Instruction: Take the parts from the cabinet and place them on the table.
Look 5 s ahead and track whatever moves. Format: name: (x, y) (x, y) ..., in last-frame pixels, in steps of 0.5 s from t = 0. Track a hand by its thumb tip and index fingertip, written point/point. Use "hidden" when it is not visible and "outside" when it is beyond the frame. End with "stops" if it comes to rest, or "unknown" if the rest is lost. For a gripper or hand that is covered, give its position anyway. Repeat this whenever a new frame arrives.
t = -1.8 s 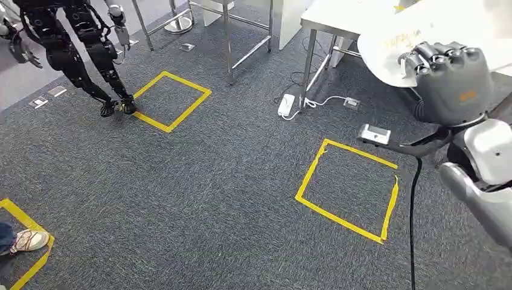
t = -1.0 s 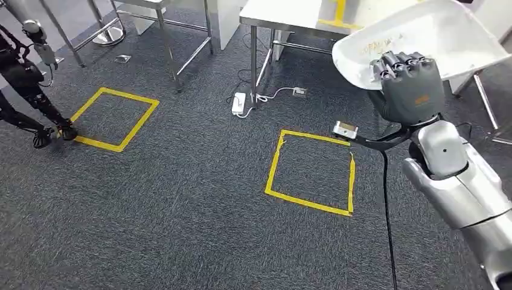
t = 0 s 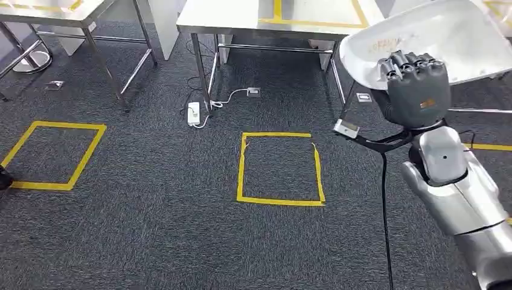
white translucent plastic part: (427, 46) (436, 47) (434, 61) (431, 54) (430, 61) (425, 62) (419, 55) (407, 52) (374, 58) (326, 64) (278, 70)
right robot hand: (381, 75)/(380, 61) (388, 79)/(389, 65) (390, 94)/(390, 79) (384, 88)/(383, 73) (384, 92)/(384, 78) (378, 92)/(377, 78) (374, 85)/(373, 71) (366, 82)/(364, 69) (338, 87)/(336, 74) (296, 90)/(292, 77) (254, 93)/(249, 80)

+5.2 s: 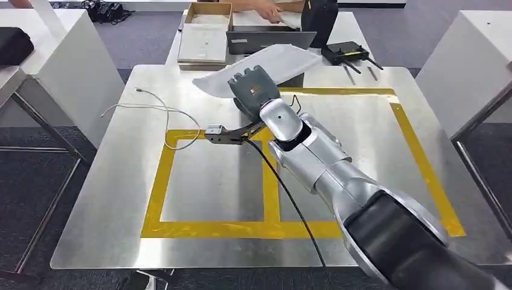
white translucent plastic part: (258, 72) (259, 149) (257, 160) (249, 157) (246, 151) (247, 141) (247, 128) (256, 113) (250, 98) (249, 86) (251, 74)
right robot hand: (237, 94)/(231, 81) (224, 119)/(223, 70) (228, 104)/(233, 55) (247, 74)/(257, 16) (294, 66)/(320, 0) (361, 73)/(408, 0) (390, 74)/(454, 0) outside outside outside outside

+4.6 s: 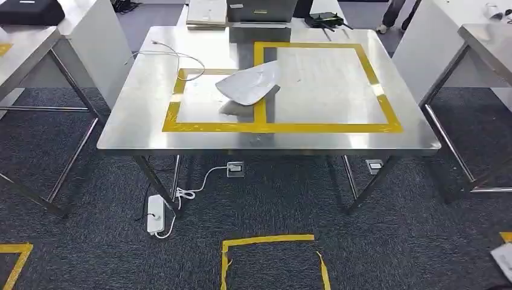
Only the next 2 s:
white translucent plastic part: (249, 83) (251, 71) (251, 61) (248, 54) (249, 50)

